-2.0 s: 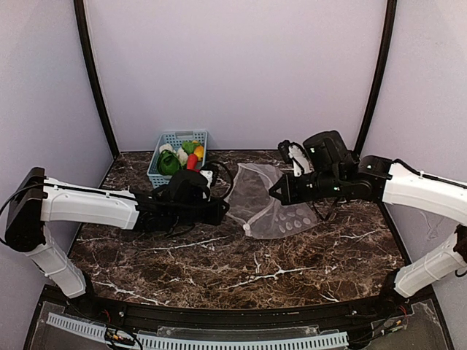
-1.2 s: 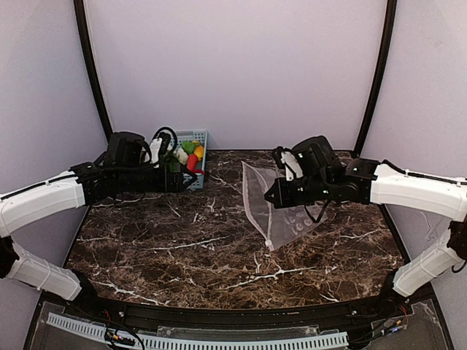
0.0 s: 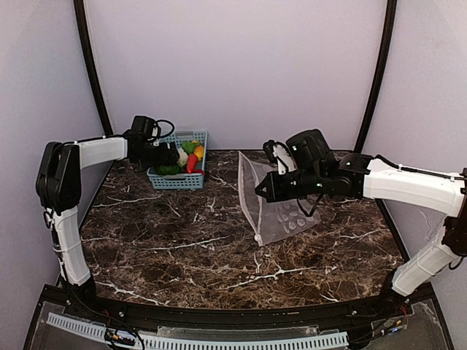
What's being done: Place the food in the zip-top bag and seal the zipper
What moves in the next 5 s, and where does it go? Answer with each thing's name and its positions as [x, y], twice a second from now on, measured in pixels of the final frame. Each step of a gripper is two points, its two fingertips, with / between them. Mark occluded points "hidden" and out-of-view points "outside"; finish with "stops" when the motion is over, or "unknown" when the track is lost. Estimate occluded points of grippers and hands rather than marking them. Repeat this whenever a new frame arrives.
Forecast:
clear zip-top bag: [274, 198] [274, 198] [274, 198] [274, 198] [275, 197] [277, 199] [279, 199] [279, 197] [279, 202] [282, 211] [271, 209]
green bok choy: [169, 162] [169, 162] [168, 159] [164, 136] [200, 159] [211, 190] [209, 187] [217, 197] [216, 205] [222, 215] [225, 216]
left gripper: [174, 145]/[177, 160] [172, 151]/[174, 160] [167, 151]/[167, 157] [159, 133]/[159, 137] [192, 157]/[192, 160] [203, 189]/[203, 192] [198, 185]/[198, 189] [205, 193]/[205, 197] [208, 202]/[208, 205] [214, 210]/[214, 214] [217, 212]/[217, 215]
right gripper: [255, 190]/[255, 192] [253, 190]/[253, 192] [253, 189]/[253, 191] [253, 189]/[253, 191] [254, 187]/[254, 189] [257, 186]/[257, 188] [259, 185]/[259, 187] [258, 185]/[258, 187] [255, 183]/[255, 185] [250, 190]/[250, 192] [246, 200]/[246, 202]

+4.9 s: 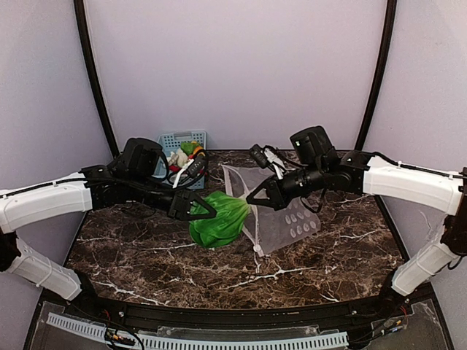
clear zip-top bag: [271, 209] [266, 211] [264, 217] [262, 224] [264, 225] [266, 224] [267, 223] [268, 223] [269, 223] [267, 214] [265, 185]
green bok choy: [224, 217] [228, 214] [234, 220] [240, 225] [247, 229] [250, 226] [252, 225] [253, 225] [254, 225] [255, 217] [262, 199]
left gripper: [216, 212]/[216, 216] [223, 208]/[222, 211] [228, 203]/[226, 210] [233, 198]/[231, 209] [234, 197]/[233, 201] [221, 214]/[220, 217] [217, 221]/[217, 224] [221, 221]/[220, 224] [221, 224]/[221, 227] [227, 208]/[227, 211] [236, 170]/[236, 173]
right gripper: [247, 199]/[247, 201] [242, 203]/[242, 205] [239, 202]/[239, 205] [237, 202]/[237, 204] [237, 199]/[237, 201] [240, 198]/[240, 200] [241, 198]/[241, 200] [242, 198]/[242, 200] [242, 198]/[242, 201] [253, 189]/[253, 192] [274, 158]/[274, 160]

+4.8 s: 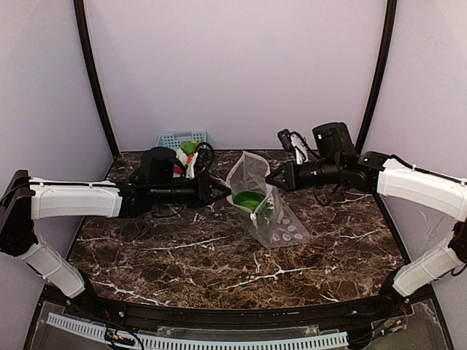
clear zip-top bag: [263, 204] [267, 163] [266, 179] [262, 195] [259, 201] stops
green bok choy: [256, 207] [270, 189] [273, 205] [275, 217] [275, 220] stops
left gripper: [231, 191]/[231, 193] [242, 146]/[242, 149] [237, 171]/[237, 174] [227, 193]/[227, 196] [209, 181]/[208, 185] [193, 166]/[194, 172] [191, 163]/[192, 171] [194, 166]/[196, 171] [192, 162]/[193, 167] [189, 159]/[189, 163] [175, 166]/[175, 170]
right gripper: [266, 179]/[266, 181] [284, 134]/[284, 136] [282, 149]/[282, 151] [271, 167]/[271, 169] [263, 174]/[263, 176] [259, 176]/[259, 179] stops

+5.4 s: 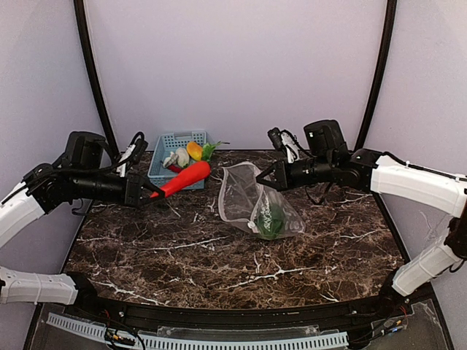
orange-red carrot with green leaves: [188, 175] [197, 195] [212, 206] [225, 203] [236, 203] [247, 203] [251, 205] [255, 210] stops
left gripper: [163, 192]/[163, 197] [167, 209]/[167, 214] [184, 217]/[183, 222] [202, 213]/[201, 218] [221, 211]/[220, 216] [239, 210]/[238, 215] [243, 207]/[242, 213] [244, 205]/[242, 214] [224, 181]/[224, 185] [196, 163]/[199, 173] [177, 149]/[182, 162]
right gripper: [256, 178]/[256, 180] [256, 178]/[256, 181] [255, 180]/[255, 182] [253, 182]/[253, 184] [246, 186]/[246, 188] [240, 190]/[240, 192] [240, 189]/[240, 191] [241, 188]/[241, 190] [244, 185]/[244, 187] [245, 186]/[245, 188] [247, 187]/[247, 190]

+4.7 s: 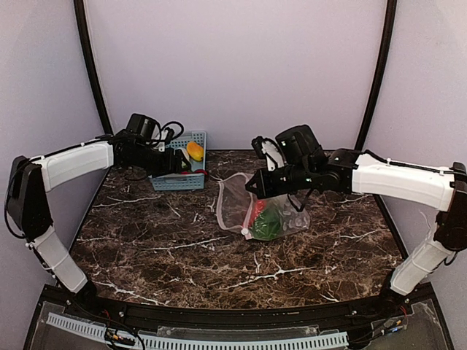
green bok choy: [267, 222] [269, 223] [273, 226] [273, 228] [273, 228] [274, 228] [274, 228] [272, 229] [272, 228] [272, 226] [273, 223]
orange-red carrot with green leaves: [258, 209] [259, 211] [260, 215] [259, 218] [258, 218] [259, 219] [259, 219] [257, 219] [256, 218] [257, 215] [255, 213]
long red chili pepper: [187, 171] [187, 172] [187, 174] [183, 184] [181, 187] [181, 187] [182, 187] [178, 189] [172, 164] [160, 152] [172, 186]
light blue plastic basket: [178, 161] [178, 162] [177, 164] [171, 173] [170, 176] [170, 176] [170, 176] [169, 177] [173, 177] stops
yellow-orange mango: [195, 151] [194, 151] [192, 152] [185, 161] [183, 163] [183, 163] [182, 163] [188, 165] [194, 165] stops
white radish with green leaves: [182, 158] [182, 159] [181, 160] [173, 170] [171, 172] [171, 172] hidden [174, 169] [178, 170] stops
white garlic bulb: hidden hidden hidden hidden hidden hidden hidden hidden [175, 158] [166, 170] [165, 171]
left gripper: [185, 156]/[190, 168] [177, 151]/[182, 164] [177, 157]/[181, 170] [171, 171]/[174, 184] [174, 168]/[177, 180] [174, 167]/[169, 184] [175, 175]/[172, 189] [176, 180]/[172, 190] [172, 155]/[171, 161] [164, 143]/[164, 148] [181, 176]/[180, 181]
right gripper: [245, 186]/[245, 188] [249, 189]/[249, 191] [253, 192]/[253, 195] [251, 197]/[251, 199] [251, 198]/[251, 200] [253, 198]/[253, 200] [253, 198]/[253, 200] [249, 198]/[249, 200] [247, 197]/[247, 199] [251, 192]/[251, 195] [257, 183]/[257, 185]

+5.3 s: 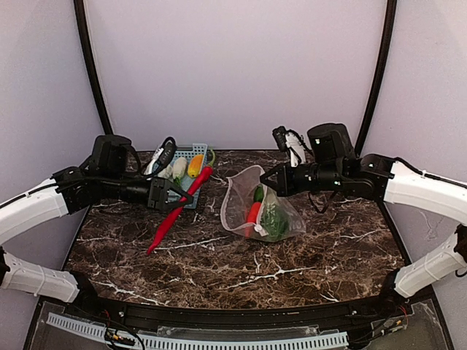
clear zip-top bag: [258, 206] [258, 206] [258, 209] [260, 214] stops
green bok choy: [273, 222] [272, 222] [270, 225] [268, 228] stops
orange-red carrot with green leaves: [253, 212] [252, 213] [249, 216] stops
long red chili pepper: [180, 208] [198, 240] [218, 235] [231, 225] [233, 226] [229, 233] [230, 232] [231, 230] stops
left gripper: [192, 197]/[190, 202] [214, 232]/[211, 237] [231, 227]/[229, 232] [244, 215]/[242, 220] [246, 208]/[245, 215] [239, 210]/[240, 217] [223, 229]/[222, 233] [212, 250]/[211, 256] [216, 252]/[215, 257] stops
right gripper: [260, 177]/[260, 179] [260, 176]/[260, 178] [256, 180]/[256, 182] [252, 188]/[252, 190] [248, 196]/[248, 198] [246, 197]/[246, 200] [247, 193]/[247, 196] stops

